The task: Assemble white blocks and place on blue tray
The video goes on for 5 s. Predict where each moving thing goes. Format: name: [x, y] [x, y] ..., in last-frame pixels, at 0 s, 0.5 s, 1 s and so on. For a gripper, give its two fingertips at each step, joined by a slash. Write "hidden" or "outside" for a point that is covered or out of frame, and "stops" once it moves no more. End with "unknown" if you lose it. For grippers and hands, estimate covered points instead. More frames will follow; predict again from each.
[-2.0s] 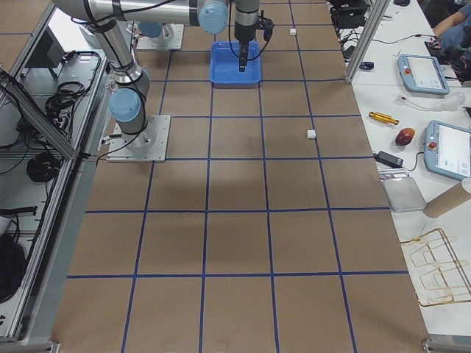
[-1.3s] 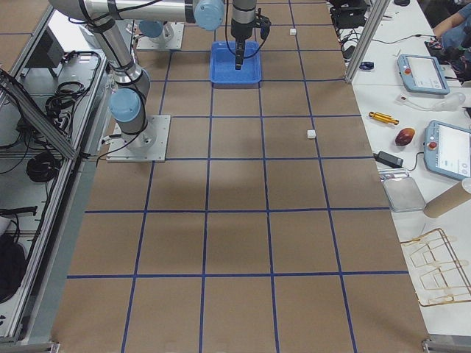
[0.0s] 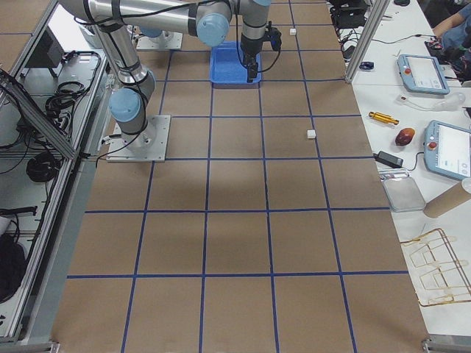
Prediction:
white block: [293, 32] hidden hidden [293, 32] [293, 32] [293, 32] [293, 31] [293, 30] [293, 28] [282, 32] [266, 38]
robot's left gripper: outside outside [283, 4]/[284, 13] [290, 14]/[291, 23] [293, 20]/[293, 29] [293, 25]/[294, 33] [292, 27]/[292, 36] [292, 29]/[292, 36] [292, 29]/[293, 32] [285, 27]/[285, 30] [269, 30]/[269, 34]
robot's right gripper: [249, 70]/[255, 87] [274, 95]/[289, 110] [298, 114]/[317, 125] [302, 124]/[322, 133] [306, 132]/[326, 136] [304, 135]/[324, 137] [302, 137]/[321, 138] [303, 135]/[322, 135] [303, 135]/[321, 136] [304, 135]/[319, 135] [307, 135]/[314, 136]

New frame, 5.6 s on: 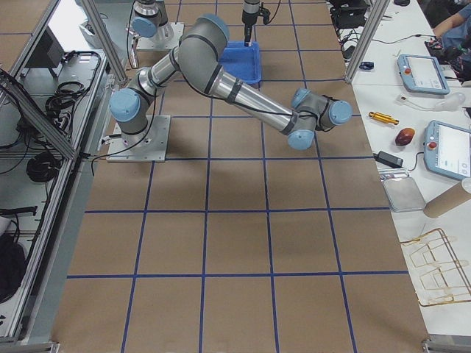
robot's left gripper: [247, 42]/[247, 46] [237, 53]/[237, 56] [235, 57]/[236, 60] [234, 59]/[235, 63] [236, 54]/[238, 62] [240, 52]/[242, 57] [238, 53]/[238, 55] [235, 56]/[235, 57] stops
robot's right gripper: [305, 126]/[313, 127] [297, 107]/[305, 107] [282, 91]/[289, 92] [269, 84]/[276, 84] [259, 79]/[266, 79] [249, 72]/[256, 72] [242, 66]/[249, 66] [238, 66]/[244, 66] stops

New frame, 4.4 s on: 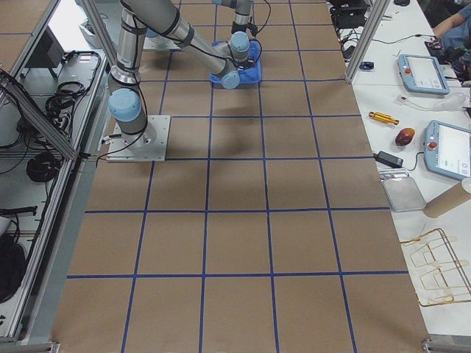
robot's right gripper: [238, 68]/[244, 68] [236, 67]/[242, 67] [236, 67]/[243, 67] [237, 67]/[243, 67] [235, 68]/[241, 68] [234, 67]/[240, 68] [232, 67]/[242, 67] [230, 65]/[246, 66] [236, 59]/[252, 62] [253, 62]/[267, 73] [265, 71]/[271, 87]

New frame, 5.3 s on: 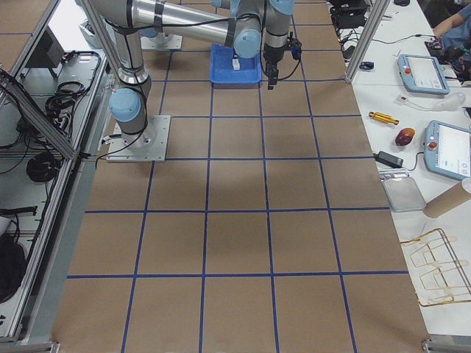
robot's left gripper: [235, 61]/[235, 61] [235, 61]/[235, 62] [235, 61]/[235, 62] [244, 52]/[244, 53] [253, 34]/[253, 35] [256, 7]/[256, 9] outside outside outside stops
robot's right gripper: [268, 75]/[270, 89] [269, 70]/[268, 84] [258, 54]/[258, 69] [249, 52]/[249, 68] [248, 52]/[249, 68] [248, 53]/[248, 69] [243, 60]/[243, 75] [239, 65]/[239, 80] stops

